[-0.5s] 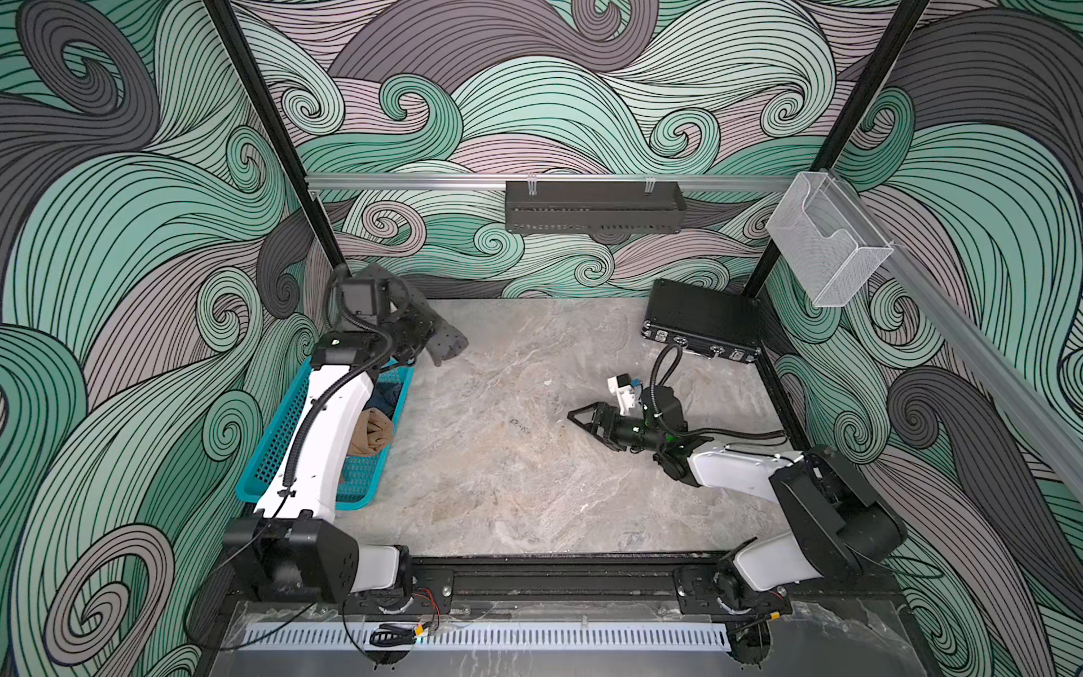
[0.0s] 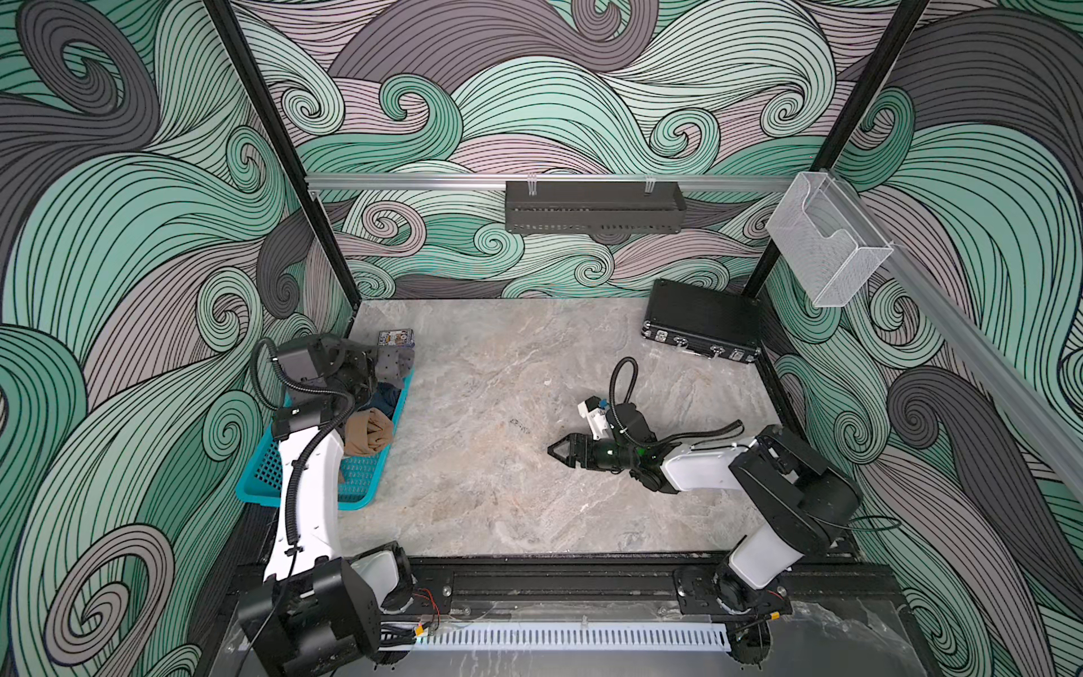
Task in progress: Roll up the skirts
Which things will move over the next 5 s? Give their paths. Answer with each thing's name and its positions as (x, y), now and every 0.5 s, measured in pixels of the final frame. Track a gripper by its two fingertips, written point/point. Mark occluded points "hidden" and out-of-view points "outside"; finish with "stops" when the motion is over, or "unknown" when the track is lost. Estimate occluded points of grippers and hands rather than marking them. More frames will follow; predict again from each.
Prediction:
grey dotted skirt: (364, 361) (366, 364) (369, 367) (368, 374) (367, 381) (364, 389) (362, 394) (363, 392) (356, 388) (353, 389) (343, 386)
brown rolled skirt: (366, 433) (364, 433) (362, 433) (359, 443) (355, 453) (345, 466) (342, 473) (340, 469) (320, 457) stops
navy blue skirt: (381, 399) (380, 401) (379, 403) (375, 411) (371, 420) (365, 433) (362, 436) (358, 432) (344, 415) stops
robot's left gripper: (377, 359)/(376, 351) (376, 342)/(374, 333) (388, 370)/(387, 362) (392, 388)/(390, 381) (393, 403)/(390, 381) (384, 428)/(385, 385) (354, 432)/(363, 387) (357, 406)/(388, 366) (461, 365)/(501, 369) (430, 379)/(469, 380) (414, 365)/(453, 360)
robot's right gripper: (549, 450)/(569, 454) (547, 452)/(567, 454) (545, 452)/(565, 454) (542, 454)/(561, 455) (541, 454)/(560, 455) (551, 443)/(573, 444) (565, 414)/(591, 417) (617, 367)/(648, 379) (685, 372)/(727, 390) (691, 401)/(735, 412) (685, 390)/(728, 399)

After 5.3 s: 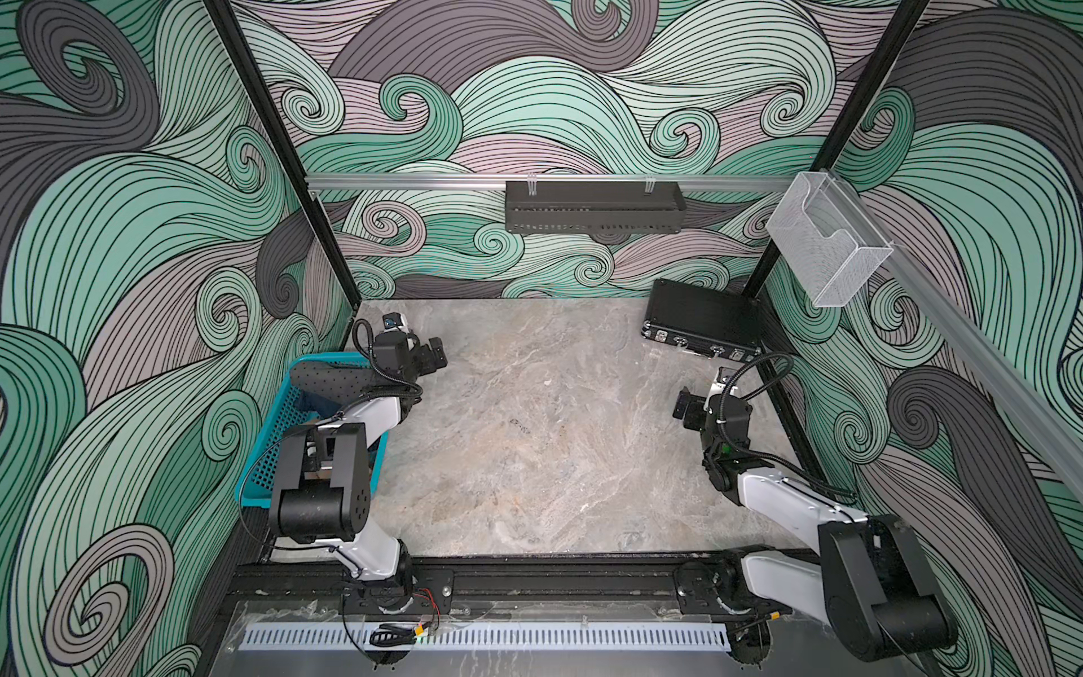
robot's left gripper: (401, 352)/(438, 342) (425, 339)/(463, 337) (414, 384)/(454, 384) stops

